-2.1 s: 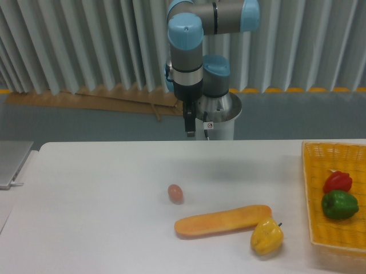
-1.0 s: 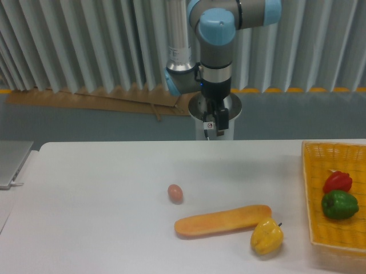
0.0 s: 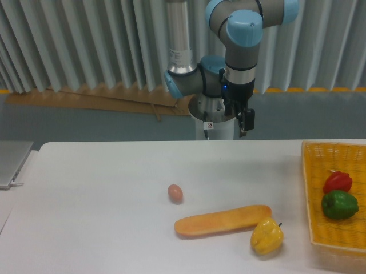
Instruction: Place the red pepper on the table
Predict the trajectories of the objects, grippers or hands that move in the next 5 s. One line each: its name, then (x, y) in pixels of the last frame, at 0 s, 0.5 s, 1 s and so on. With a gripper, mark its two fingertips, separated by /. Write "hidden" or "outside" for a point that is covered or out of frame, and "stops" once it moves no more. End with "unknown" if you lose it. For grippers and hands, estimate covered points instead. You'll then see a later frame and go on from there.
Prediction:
red bell pepper: (338, 183) (338, 183) (338, 183) (338, 183) (338, 183) (338, 183) (338, 183) (337, 182) (333, 181) (331, 178) (329, 178)
black two-finger gripper: (243, 136)/(228, 120) (249, 135)/(231, 119) (300, 138)/(274, 120) (333, 162)/(309, 141) (347, 173)/(325, 152) (357, 186)/(335, 165) (358, 194)/(337, 172) (352, 191)/(332, 170) (346, 188)/(325, 167) (342, 184)/(328, 169) (339, 183)/(325, 168)

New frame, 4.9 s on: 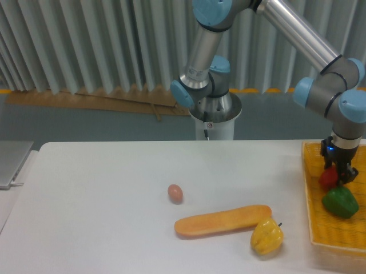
red bell pepper: (331, 178) (313, 173) (284, 163) (245, 165) (213, 175) (212, 191) (215, 198) (212, 204) (206, 202) stops
black two-finger gripper: (341, 184)/(327, 169) (324, 179)/(309, 163) (295, 169)/(280, 154) (255, 170)/(242, 156) (221, 181)/(209, 167) (219, 196)/(208, 183) (222, 204)/(210, 190) (218, 209)/(208, 196) (211, 208)/(202, 194) (211, 209)/(202, 196) (218, 210)/(206, 195)

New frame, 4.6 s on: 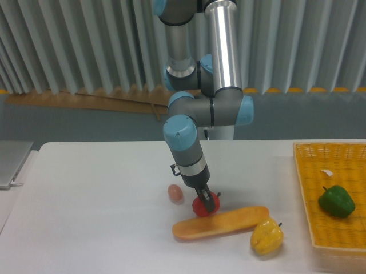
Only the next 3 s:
black two-finger gripper: (211, 210)/(202, 197) (219, 210)/(207, 194) (236, 208)/(222, 189) (261, 205)/(248, 183) (255, 193)/(244, 170) (243, 177)/(233, 154) (239, 171)/(229, 148)

